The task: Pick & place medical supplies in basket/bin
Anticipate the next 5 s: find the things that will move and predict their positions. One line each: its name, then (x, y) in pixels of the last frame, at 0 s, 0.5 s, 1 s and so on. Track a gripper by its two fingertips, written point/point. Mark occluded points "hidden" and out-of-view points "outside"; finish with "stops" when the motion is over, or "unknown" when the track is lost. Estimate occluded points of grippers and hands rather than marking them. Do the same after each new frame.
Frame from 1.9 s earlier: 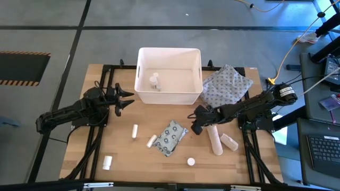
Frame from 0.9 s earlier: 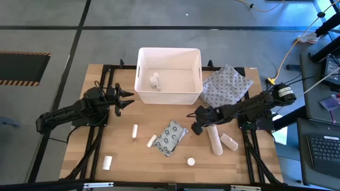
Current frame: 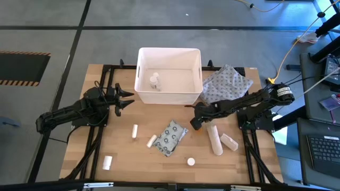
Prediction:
orange pill bottle with white cap: (199, 130) (199, 130) hidden hidden hidden hidden hidden hidden hidden (186, 129) (184, 128)
robot's right gripper: (192, 123)/(200, 117) (191, 124)/(198, 117) (191, 126)/(198, 118) (193, 126)/(198, 119) (194, 127)/(198, 122) (194, 127)/(198, 122) (194, 128)/(197, 122) (194, 127)/(197, 122) (193, 127)/(195, 122) (184, 133)/(184, 126) (185, 130)/(185, 123)

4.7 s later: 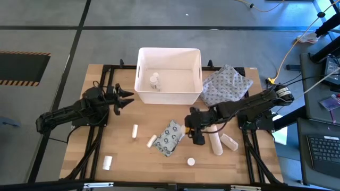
orange pill bottle with white cap: (186, 129) (183, 128) (180, 126) (177, 124) (177, 124) stops
robot's left gripper: (134, 94)/(134, 99) (133, 100)/(132, 107) (137, 108)/(136, 115) (159, 114)/(157, 121) (173, 120)/(170, 129) (175, 120)/(172, 128) (176, 120)/(172, 129) (178, 121)/(176, 130) (184, 124)/(180, 132) stops
robot's right gripper: (186, 134)/(185, 127) (184, 130)/(183, 123) (180, 131)/(179, 124) (176, 129)/(176, 122) (177, 129)/(178, 123) stops

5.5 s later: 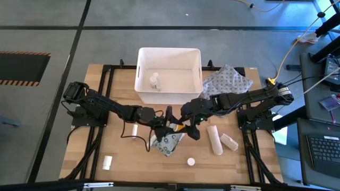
orange pill bottle with white cap: (177, 127) (178, 125) (178, 116) (172, 86) (171, 72) hidden hidden hidden hidden (161, 86) (161, 86)
robot's left gripper: (183, 125)/(180, 132) (183, 124)/(180, 131) (180, 114)/(178, 122) (170, 79)/(173, 88) (170, 67)/(173, 74) (164, 71)/(167, 76) (161, 78)/(164, 83) (161, 79)/(164, 85) (161, 78)/(164, 84) (174, 63)/(177, 71) (169, 78)/(170, 87)
robot's right gripper: (178, 132)/(178, 123) (180, 127)/(179, 115) (190, 116)/(192, 103) (203, 123)/(203, 111) (205, 125)/(205, 113) stops

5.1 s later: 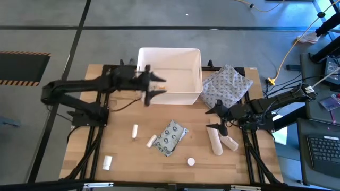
dark red pill bottle with white cap: (191, 161) (191, 161) hidden hidden hidden hidden hidden hidden (179, 68) (173, 71) hidden
robot's left gripper: (166, 81)/(167, 91) (144, 104)/(141, 114) (142, 108)/(138, 119) (143, 110)/(140, 119) stops
robot's right gripper: (206, 126)/(205, 114) (200, 132)/(197, 119) (190, 157)/(186, 143) (189, 166)/(188, 152) (190, 167)/(190, 154) (190, 166)/(190, 157) (190, 164)/(190, 157) (187, 137)/(186, 129) (180, 76)/(181, 69) (171, 69)/(172, 63) (167, 80)/(167, 75)

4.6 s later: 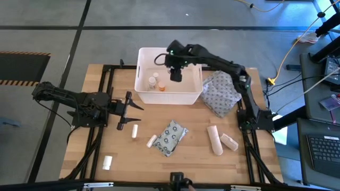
dark red pill bottle with white cap: (172, 71) hidden hidden hidden (167, 81) stops
robot's left gripper: (144, 110)/(142, 120) (144, 110)/(142, 120) (144, 110)/(142, 120) (144, 110)/(142, 120) (144, 110)/(142, 119) (144, 111)/(142, 119) (142, 118)/(139, 126) (140, 113)/(140, 120) (137, 121)/(139, 125) (136, 124)/(140, 128) (133, 128)/(139, 131)
robot's right gripper: (170, 72)/(171, 66) (167, 81)/(167, 76) (167, 83)/(167, 78) (166, 84)/(167, 77) (165, 75)/(167, 66) (172, 102)/(172, 91) (184, 123)/(184, 111) (203, 126)/(206, 117) stops

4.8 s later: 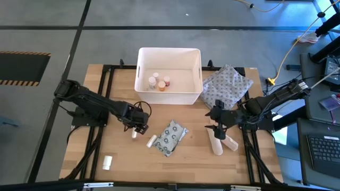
small white gauze roll: (135, 131) (135, 131) (150, 121) (169, 81) (181, 75) (183, 82) stops
robot's left gripper: (134, 127)/(140, 130) (133, 130)/(136, 133) (149, 128)/(150, 130) (171, 80)/(172, 81) (181, 75)/(182, 76) (183, 79)/(184, 81) (182, 79)/(184, 83) (183, 74)/(186, 78) (177, 61)/(179, 67) (167, 66)/(169, 71) (167, 66)/(169, 71)
robot's right gripper: (205, 127)/(205, 116) (206, 127)/(205, 116) (206, 127)/(206, 116) (206, 127)/(206, 116) (206, 127)/(205, 116) (206, 127)/(206, 116) (206, 127)/(206, 116) (210, 125)/(212, 115) (223, 130)/(229, 123) (226, 143)/(233, 135) (226, 145)/(232, 137)

